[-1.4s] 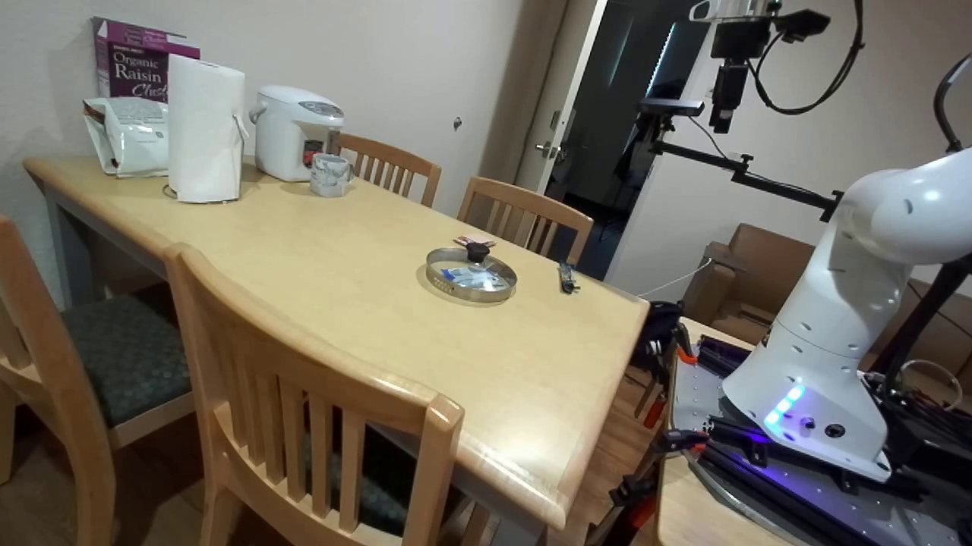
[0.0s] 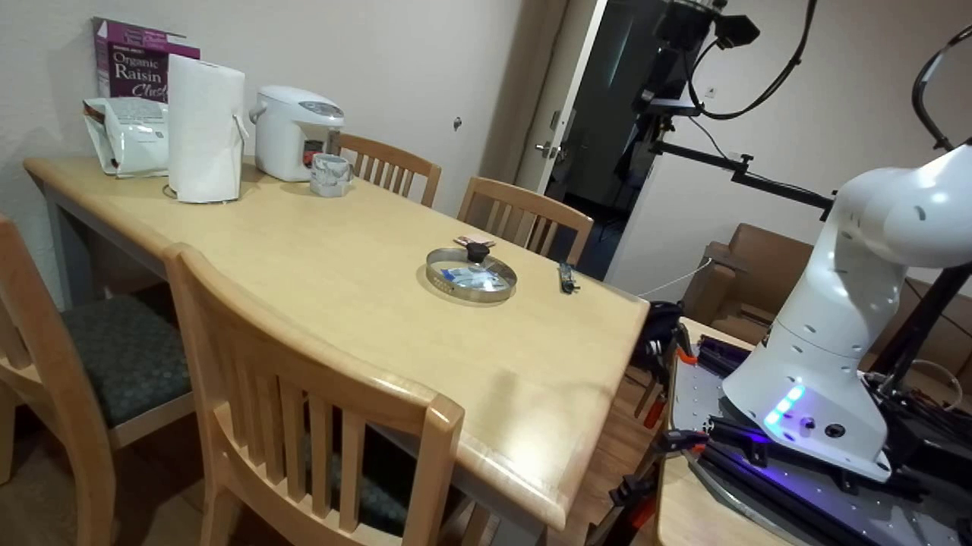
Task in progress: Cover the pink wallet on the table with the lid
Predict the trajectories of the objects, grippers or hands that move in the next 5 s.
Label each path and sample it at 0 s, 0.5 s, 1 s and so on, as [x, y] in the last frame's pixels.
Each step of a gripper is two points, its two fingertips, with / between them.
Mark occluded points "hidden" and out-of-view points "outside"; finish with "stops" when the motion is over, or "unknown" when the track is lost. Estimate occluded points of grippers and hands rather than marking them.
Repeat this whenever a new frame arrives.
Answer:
gripper: [637, 109]/[637, 114] [606, 110]/[606, 113] [582, 104]/[579, 107] [559, 98]/[554, 103] [537, 112]/[531, 119] [527, 110]/[518, 117] [543, 103]/[533, 108] [545, 102]/[535, 107] [529, 126]/[518, 131] [511, 146]/[500, 152] [496, 174]/[483, 182]

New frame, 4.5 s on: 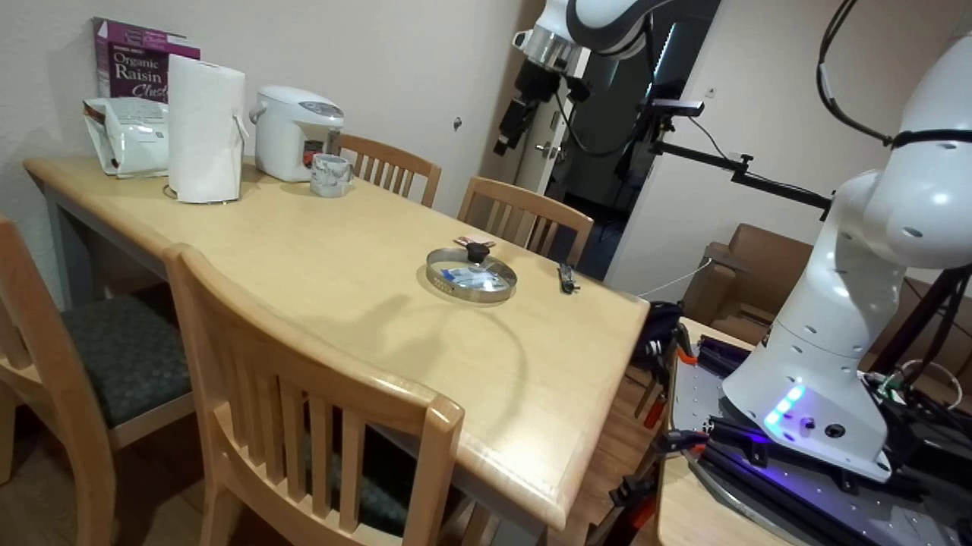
gripper: [510, 148]/[499, 154] [495, 177]/[482, 185] [488, 193]/[476, 203] [488, 193]/[475, 202] [487, 194]/[474, 203] [477, 210]/[464, 220] [472, 230]/[459, 240] [466, 247]/[452, 256] stops

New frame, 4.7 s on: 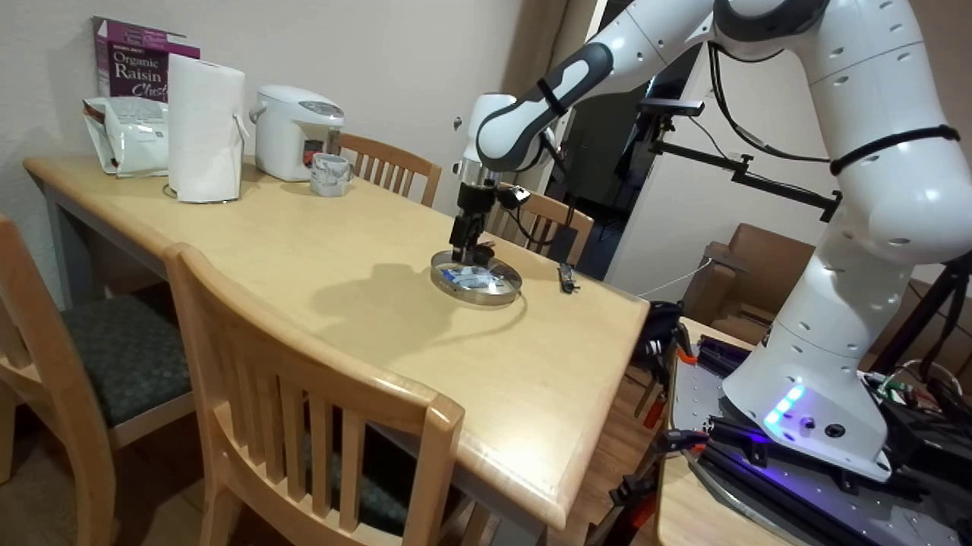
gripper: [470, 253]/[457, 263] [469, 252]/[456, 262] [467, 245]/[453, 255] [473, 252]/[458, 262] [483, 252]/[466, 262] [480, 241]/[462, 250] [491, 252]/[474, 262] [495, 259]/[479, 268] [493, 261]/[483, 267] [498, 258]/[486, 265] [499, 246]/[488, 252]

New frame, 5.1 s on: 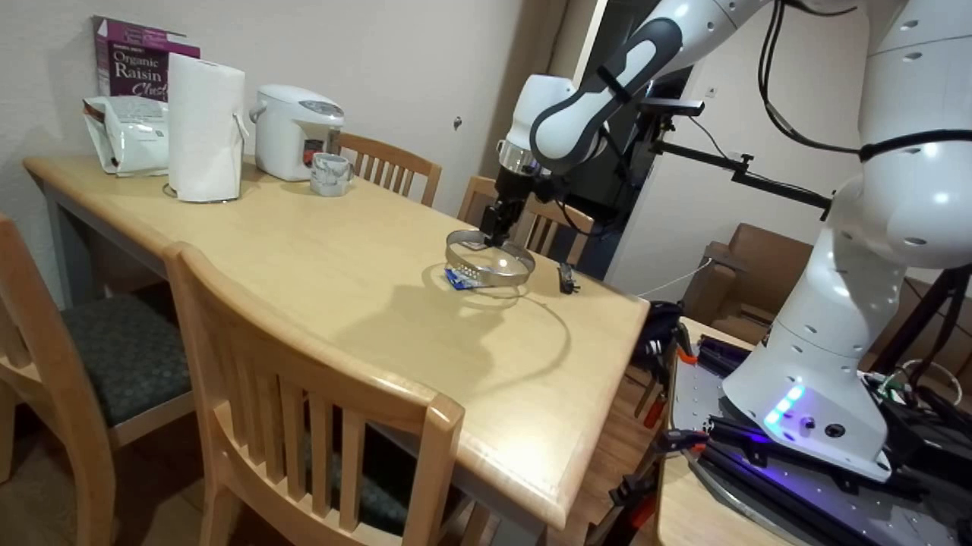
glass lid with metal rim and black knob: [491, 258] [492, 242] [491, 228] [485, 219] [483, 215] [485, 219] [488, 218] [486, 217] [481, 222] [479, 230] [480, 235]
gripper: [499, 241]/[488, 247] [502, 227]/[490, 232] [502, 208]/[490, 212] [494, 200]/[481, 203] [492, 202]/[478, 204] [496, 207]/[482, 208] [498, 207]/[484, 207] [496, 205]/[482, 205] [492, 212]/[478, 211] [488, 220]/[475, 219] [491, 225]/[477, 223]

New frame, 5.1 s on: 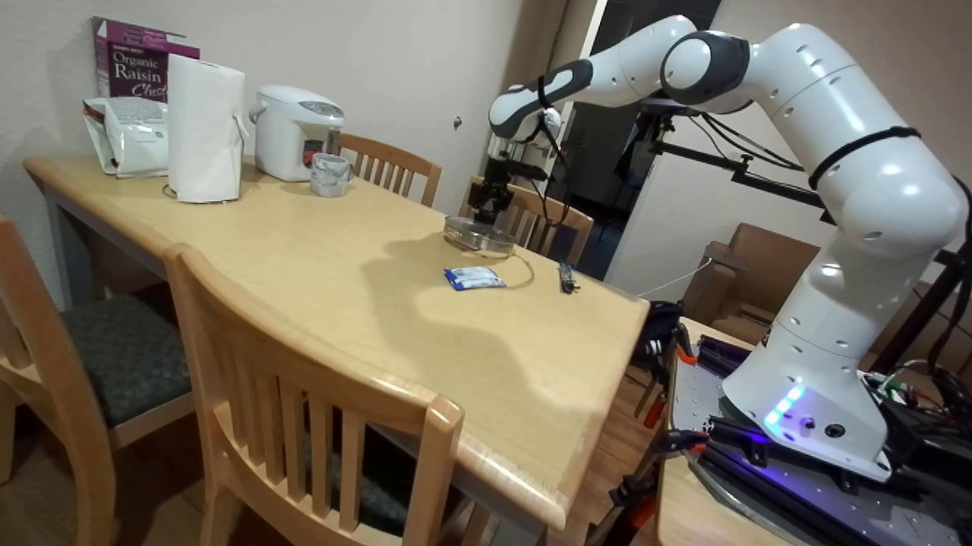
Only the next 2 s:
gripper: [491, 224]/[477, 223] [490, 224]/[472, 222] [487, 218]/[465, 216] [483, 208]/[462, 206] [484, 208]/[463, 205]

